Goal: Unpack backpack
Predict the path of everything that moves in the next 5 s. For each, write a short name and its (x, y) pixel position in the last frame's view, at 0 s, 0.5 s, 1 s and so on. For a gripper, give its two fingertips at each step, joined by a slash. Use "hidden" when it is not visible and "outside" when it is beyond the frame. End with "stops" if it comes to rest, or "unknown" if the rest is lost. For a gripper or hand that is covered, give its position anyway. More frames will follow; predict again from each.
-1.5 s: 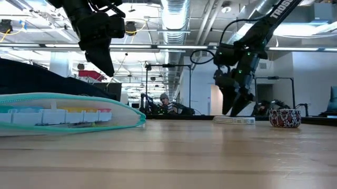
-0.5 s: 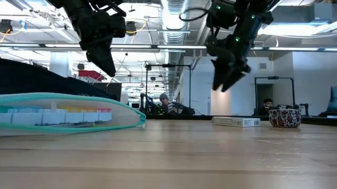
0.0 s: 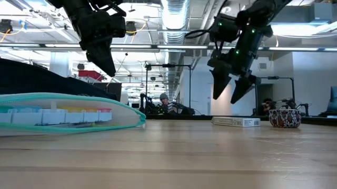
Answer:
small white cardboard box: (236, 122) (235, 122) (235, 122) (229, 118) (193, 106) (126, 116) (97, 115) (100, 121) (83, 119) (43, 115) (52, 116)
white mesh pouch with teal zipper: (67, 114) (67, 114) (67, 114) (67, 114) (67, 114) (64, 113) (58, 107) (58, 105) (59, 112) stops
left gripper: (112, 77)/(115, 75) (112, 77)/(115, 75) (112, 77)/(115, 75) (112, 77)/(115, 75) (112, 77)/(115, 74) (111, 75)/(114, 74) (100, 71)/(103, 70) (90, 68)/(94, 67) stops
right gripper: (215, 99)/(232, 103) (219, 110)/(237, 111) (224, 121)/(241, 119) (222, 121)/(235, 118) (188, 107)/(205, 105) (111, 117)/(138, 114) (74, 100)/(101, 108) (95, 100)/(112, 109) (117, 118)/(127, 119) (88, 114)/(97, 117) (147, 95)/(153, 96)

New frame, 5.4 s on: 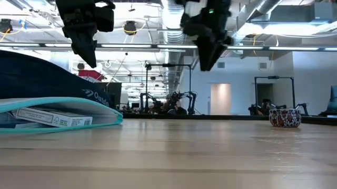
small white cardboard box: (54, 117) (54, 117) (54, 118) (54, 118) (54, 118) (54, 118) (54, 118) (54, 118) (52, 117) (45, 116) hidden
patterned round tin: (285, 118) (285, 118) (285, 118) (285, 118) (285, 118) (286, 118) (245, 113) (194, 106) (133, 105) (84, 108) (56, 103)
white mesh pouch with teal zipper: (57, 115) (57, 115) (57, 115) (57, 115) (57, 115) (57, 115) (57, 115) (57, 115) (57, 114) (55, 109) (50, 100)
left gripper: (93, 68)/(96, 67) (93, 68)/(96, 67) (93, 68)/(96, 67) (93, 68)/(96, 67) (93, 68)/(96, 67) (93, 68)/(96, 67) (93, 68)/(96, 67) (93, 68)/(96, 67) (93, 68)/(96, 67) (88, 61)/(92, 60) (73, 34)/(78, 32)
right gripper: (202, 71)/(208, 71) (235, 80)/(251, 83) (263, 91)/(286, 97) (269, 108)/(290, 111) (266, 115)/(296, 118) (270, 119)/(300, 124) (229, 112)/(258, 119) (176, 103)/(205, 110) (113, 100)/(142, 108) (61, 104)/(93, 113) (27, 92)/(64, 109)

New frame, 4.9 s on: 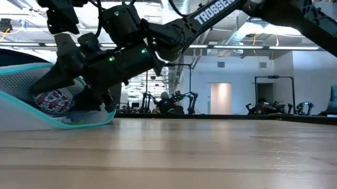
small white cardboard box: hidden hidden hidden (32, 113) hidden hidden hidden (42, 113) stops
patterned round tin: (54, 100) (66, 113) (66, 114) (64, 114) (57, 111) (49, 109) (55, 108) (80, 110) (85, 113) stops
white mesh pouch with teal zipper: (50, 100) (50, 100) (51, 100) (51, 100) (51, 102) (51, 105) (54, 107) (59, 108) stops
dark navy backpack: (45, 87) (45, 87) (45, 87) (45, 87) (46, 87) (46, 87) (48, 88) (53, 89) stops
left gripper: (73, 35)/(78, 33) (72, 31)/(77, 29) (68, 34)/(73, 32) (65, 36)/(71, 34) (66, 36)/(71, 34) (66, 36)/(71, 34) (66, 36)/(71, 34) (67, 36)/(72, 34) (67, 36)/(72, 34) (69, 36)/(74, 34) (74, 35)/(78, 33)
right gripper: (31, 91)/(66, 109) (13, 99)/(55, 106) (28, 90)/(58, 102) (36, 90)/(60, 103) (33, 101)/(60, 111) (30, 112)/(61, 120) (41, 119)/(72, 125) (74, 113)/(99, 120) (180, 112)/(193, 114) (270, 116)/(275, 114) (312, 121)/(314, 118)

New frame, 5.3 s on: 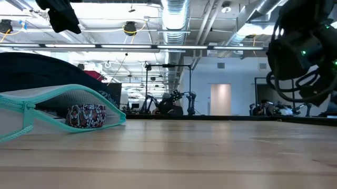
patterned round tin: (86, 116) (86, 116) (86, 116) (86, 116) (86, 116) (86, 116) (82, 115) (79, 115) stops
white charger block: hidden (334, 127) (329, 127) (325, 127) (265, 119) (138, 117) hidden hidden (42, 113) stops
white mesh pouch with teal zipper: (59, 110) (59, 110) (59, 110) (59, 110) (59, 110) (59, 109) (56, 104) (54, 101) (58, 109) stops
left gripper: (76, 34)/(81, 32) (76, 34)/(81, 32) (76, 34)/(81, 32) (76, 34)/(81, 32) (76, 34)/(81, 32) (72, 32)/(76, 30) (70, 32)/(74, 30) (65, 32)/(70, 31) (51, 32)/(55, 30) outside outside
right gripper: (336, 123)/(336, 121) (333, 122)/(336, 120) (316, 125)/(336, 123) (305, 132)/(335, 128) (247, 117)/(275, 118) (116, 111)/(146, 116) (50, 98)/(87, 116) (34, 87)/(72, 113) (136, 89)/(148, 101) (158, 106)/(167, 109) (170, 115)/(177, 114)

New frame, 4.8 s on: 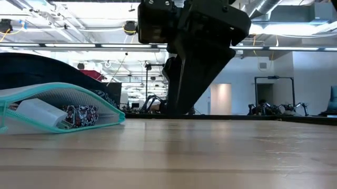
patterned round tin: (79, 116) (79, 116) (83, 116) (87, 116) (89, 116) (90, 116) (91, 116) (92, 116) (98, 117) stops
white charger block: (42, 113) (42, 113) (57, 116) (70, 115) (76, 115) hidden (80, 114) (80, 114) (91, 115) stops
white mesh pouch with teal zipper: (58, 109) (58, 109) (57, 114) (54, 105) (53, 101) (53, 100) (51, 98) (55, 99) (54, 93) stops
left gripper: outside outside (2, 118)/(11, 113) (7, 87)/(15, 83) (16, 76)/(24, 71) (20, 74)/(29, 69) (4, 65)/(10, 60) outside (7, 50)/(17, 44) (16, 50)/(25, 44) outside
right gripper: (171, 115)/(178, 114) (168, 115)/(175, 114) (172, 124)/(177, 124) (103, 85)/(121, 112) (62, 84)/(94, 112) (45, 88)/(81, 117) (101, 122)/(111, 130) (133, 118)/(136, 120) (72, 90)/(85, 110) (60, 86)/(80, 107) (80, 107)/(92, 119)

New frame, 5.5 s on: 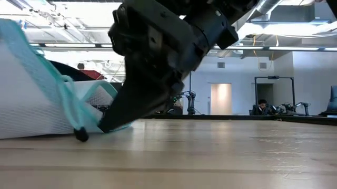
white mesh pouch with teal zipper: (53, 92) (54, 90) (55, 89) (55, 89) (56, 94) (65, 104) (79, 113) (84, 118) stops
right gripper: (100, 128)/(105, 132) (73, 103)/(84, 114) (61, 92)/(74, 105) (60, 92)/(70, 101) (90, 101)/(97, 106) (149, 107)/(152, 109) (180, 86)/(183, 88) (187, 76)/(190, 77) (214, 85)/(217, 85) (184, 88)/(190, 96) (156, 89)/(165, 103)

